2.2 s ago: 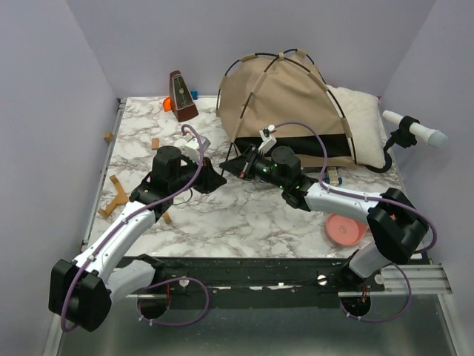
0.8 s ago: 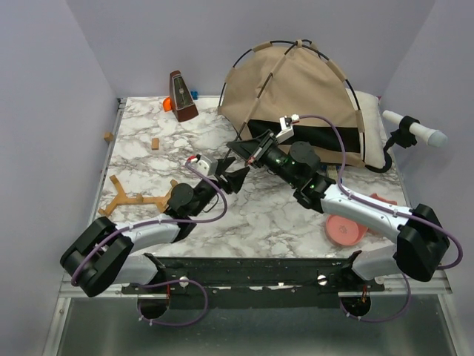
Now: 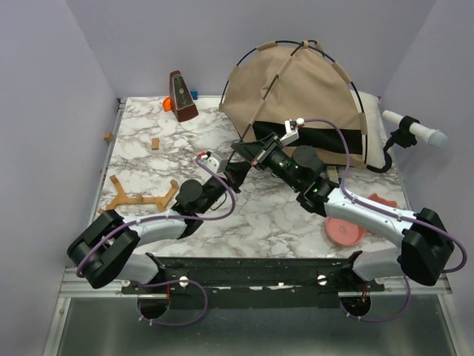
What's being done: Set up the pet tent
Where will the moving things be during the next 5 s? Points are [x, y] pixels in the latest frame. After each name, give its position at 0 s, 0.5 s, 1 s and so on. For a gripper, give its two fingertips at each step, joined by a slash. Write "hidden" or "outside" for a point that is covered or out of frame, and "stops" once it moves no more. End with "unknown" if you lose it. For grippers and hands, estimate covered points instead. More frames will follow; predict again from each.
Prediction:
tan fabric pet tent with black poles: [293, 105] [292, 111] [291, 115] [290, 117] [290, 117] [290, 118] [290, 117] [290, 118] [290, 119] stops
robot's left gripper: [253, 162]/[253, 162] [241, 179]/[241, 179] [238, 181]/[238, 181] stops
robot's right gripper: [234, 144]/[234, 144] [243, 147]/[243, 147] [244, 154]/[244, 154] [244, 158]/[244, 158] [243, 159]/[243, 159] [243, 159]/[243, 159] [241, 158]/[241, 158] [242, 158]/[242, 158] [242, 160]/[242, 160] [243, 162]/[243, 162] [243, 166]/[243, 166]

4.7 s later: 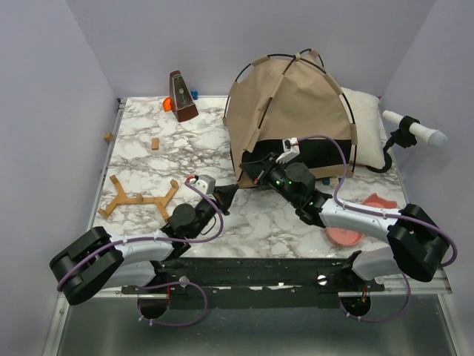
tan fabric pet tent with black poles: [290, 119] [291, 124] [291, 124] [291, 124] [291, 124] [292, 125] [291, 128] [289, 129] [289, 129] [289, 129] [285, 127]
robot's left gripper: [238, 184]/[238, 184] [236, 179]/[238, 180] [233, 180]/[244, 186] [239, 187]/[246, 190] [244, 188]/[244, 188] [244, 188]/[244, 188] [247, 179]/[247, 179] [216, 166]/[238, 176] [204, 146]/[226, 158] [191, 156]/[214, 167] [189, 154]/[213, 166]
robot's right gripper: [243, 163]/[243, 163] [245, 170]/[245, 170] [246, 171]/[246, 171] [246, 171]/[246, 171] [246, 171]/[246, 171] [247, 171]/[247, 171] [250, 178]/[250, 178] [250, 182]/[265, 182] [275, 127]/[299, 129] [319, 92]/[347, 92] [324, 96]/[324, 96]

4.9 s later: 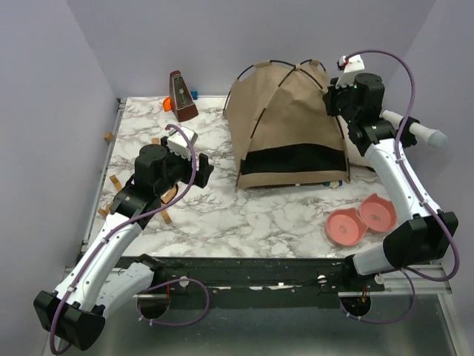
tan fabric pet tent with black poles: [287, 127] [274, 126] [254, 130] [250, 130] [247, 125] [240, 124] [224, 137] [220, 136] [216, 132] [207, 127] [194, 124]
robot's left gripper: [189, 155]/[213, 166] [169, 148]/[196, 157] [183, 149]/[207, 161] [232, 162]/[252, 172] [251, 159]/[265, 162] [225, 153]/[225, 153] [179, 148]/[179, 148] [170, 147]/[170, 147] [156, 143]/[168, 147] [172, 139]/[193, 147] [239, 167]/[252, 173]
robot's right gripper: [327, 96]/[328, 96] [284, 96]/[284, 96] [227, 107]/[253, 111] [281, 101]/[309, 108] [313, 114]/[340, 123] [306, 118]/[336, 119] [280, 144]/[305, 137] [270, 198]/[289, 192] [280, 198]/[280, 198] [262, 185]/[262, 185] [249, 177]/[249, 177]

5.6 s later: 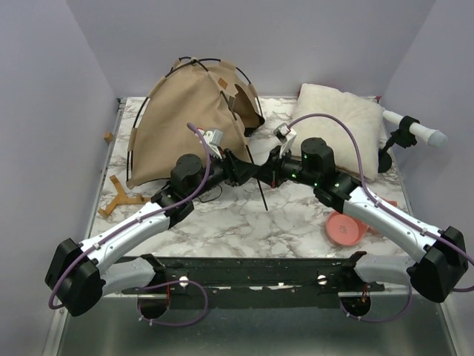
tan fabric pet tent with black poles: [193, 122] [193, 125] [193, 125] [193, 125] [193, 125] [198, 124] [200, 119] [189, 119] [186, 119] [181, 124] [181, 122]
robot's left gripper: [254, 164]/[260, 166] [232, 151]/[250, 156] [213, 117]/[234, 122] [228, 115]/[247, 120] [240, 116]/[257, 123] [250, 129]/[265, 137] [260, 138]/[260, 138] [249, 132]/[249, 132] [242, 131]/[243, 131] [235, 131]/[247, 136] [234, 131]/[246, 137]
robot's right gripper: [251, 173]/[251, 173] [252, 177]/[252, 177] [252, 177]/[252, 177] [252, 177]/[252, 177] [253, 176]/[253, 176] [257, 163]/[257, 163] [262, 170]/[264, 169] [259, 197]/[273, 188] [254, 190]/[254, 190] [254, 189]/[254, 189] [252, 183]/[252, 183]

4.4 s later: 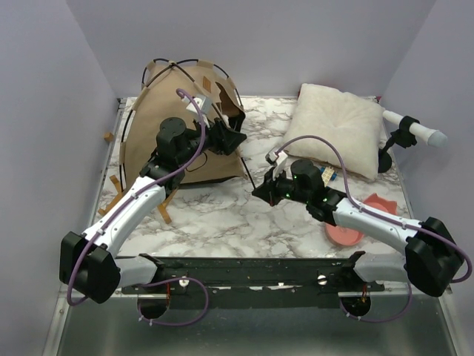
tan fabric pet tent with black poles: [181, 124] [181, 123] [182, 122] [186, 115] [184, 121] [181, 122] [178, 122] [177, 122] [171, 122] [170, 128] [173, 129]
robot's left gripper: [235, 131]/[247, 136] [235, 131]/[247, 136] [237, 131]/[246, 135] [244, 131]/[244, 131] [231, 142]/[231, 142] [224, 137]/[224, 137] [224, 137]/[224, 137] [224, 138]/[224, 138] [220, 135]/[220, 135] [217, 126]/[217, 126] [217, 126]/[217, 126]
robot's right gripper: [254, 190]/[254, 190] [252, 184]/[252, 184] [251, 180]/[251, 180] [255, 180]/[256, 179] [267, 180]/[282, 166] [253, 202]/[264, 188] [245, 192]/[252, 182] [239, 191]/[245, 183] [239, 186]/[239, 186] [244, 191]/[244, 191] [246, 192]/[246, 192]

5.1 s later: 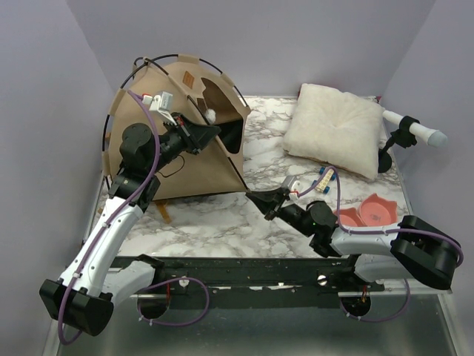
tan fabric pet tent with black poles: [174, 129] [174, 129] [174, 129] [174, 129] [174, 130] [174, 131] [174, 132] [175, 133] [176, 135] [175, 137] [171, 140]
robot's left gripper: [217, 126]/[217, 126] [217, 125]/[217, 125] [218, 126]/[218, 126] [217, 127]/[217, 127] [216, 128]/[216, 128] [216, 130]/[216, 130] [216, 132]/[216, 132] [215, 134]/[215, 134] [217, 136]/[217, 136] [217, 142]/[217, 142] [211, 146]/[211, 146]
robot's right gripper: [246, 193]/[246, 193] [245, 194]/[245, 194] [245, 195]/[245, 195] [245, 195]/[245, 195] [245, 195]/[245, 195] [245, 196]/[245, 196] [244, 197]/[244, 197] [244, 197]/[244, 197] [244, 199]/[244, 199] [243, 202]/[243, 202] [236, 204]/[236, 204]

